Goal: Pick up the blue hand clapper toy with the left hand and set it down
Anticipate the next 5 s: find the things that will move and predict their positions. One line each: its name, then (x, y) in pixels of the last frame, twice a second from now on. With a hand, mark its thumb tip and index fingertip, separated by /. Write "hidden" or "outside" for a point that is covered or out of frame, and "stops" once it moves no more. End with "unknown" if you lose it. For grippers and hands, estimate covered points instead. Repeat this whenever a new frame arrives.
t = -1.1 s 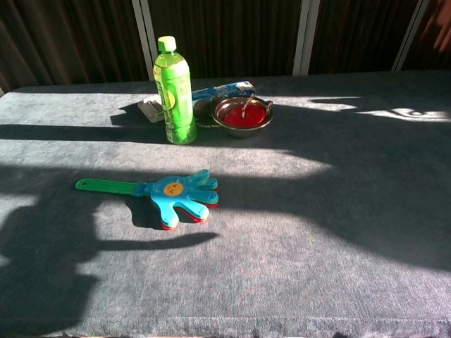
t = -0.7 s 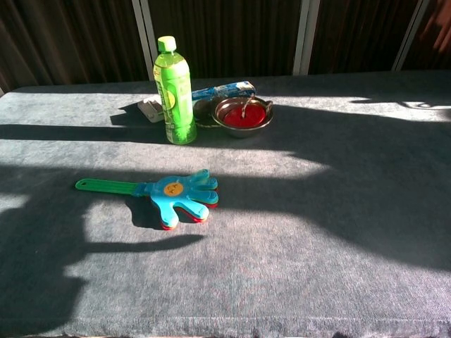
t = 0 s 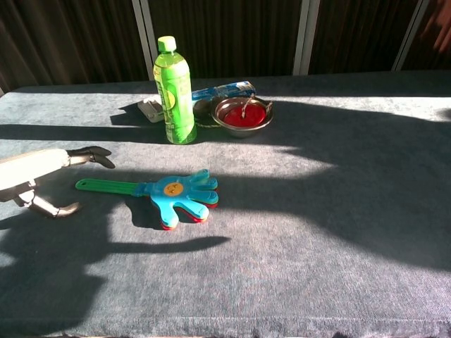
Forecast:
blue hand clapper toy: (162, 195) (162, 195) (162, 195) (162, 195) (163, 189) (168, 170) (143, 118) (73, 39) (146, 128) (29, 11) (136, 125)
left robot hand: (78, 206)/(114, 167) (118, 195)/(143, 166) (129, 199)/(148, 179) (133, 201)/(147, 183) (134, 195)/(146, 179) (135, 179)/(147, 162) (114, 137)/(127, 123) (64, 68)/(76, 66) (109, 146)/(121, 126) (23, 25)/(38, 30) (101, 143)/(113, 125)

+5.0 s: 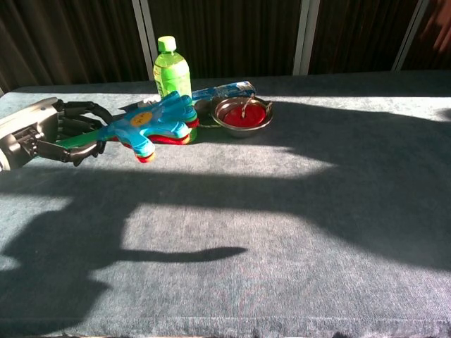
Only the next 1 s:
blue hand clapper toy: (136, 125) (151, 175) (136, 184)
left robot hand: (101, 143)/(113, 125) (121, 176)/(133, 163) (101, 187)/(110, 174)

